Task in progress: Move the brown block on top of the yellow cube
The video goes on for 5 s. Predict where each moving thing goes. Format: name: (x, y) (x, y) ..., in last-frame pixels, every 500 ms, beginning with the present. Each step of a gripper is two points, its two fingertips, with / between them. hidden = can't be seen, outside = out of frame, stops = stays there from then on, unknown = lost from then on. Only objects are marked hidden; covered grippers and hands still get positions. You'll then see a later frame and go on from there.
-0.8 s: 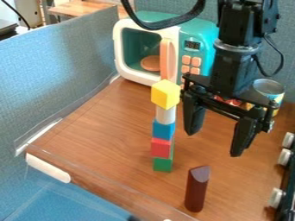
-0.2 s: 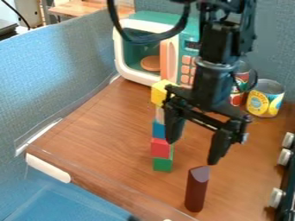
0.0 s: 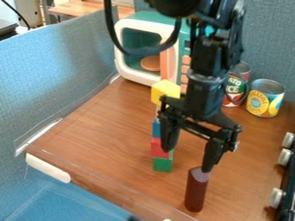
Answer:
brown cylindrical block: (197, 189) (197, 189) (198, 190) (202, 188) (234, 132) (225, 65) (197, 44) (176, 46) (168, 47) (160, 50) (164, 57)
black robot gripper: (168, 149)/(206, 170) (179, 163)/(218, 181) (186, 172)/(214, 185) (192, 170)/(214, 182) (218, 110)/(249, 119) (205, 44)/(240, 46) (177, 24)/(209, 23) (160, 28)/(187, 28) (152, 30)/(178, 30) (145, 35)/(169, 34) (149, 42)/(173, 41)

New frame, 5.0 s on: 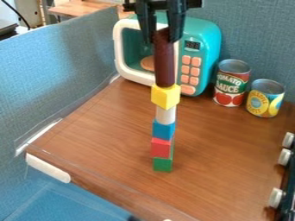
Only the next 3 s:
brown cylindrical block: (164, 57) (170, 59) (173, 59) stops
black robot gripper: (149, 42)/(173, 41) (156, 43)/(182, 43) (155, 44)/(192, 43) (149, 27)/(192, 24) (173, 16)/(222, 18) (234, 45)/(289, 58) (241, 90)/(293, 102)

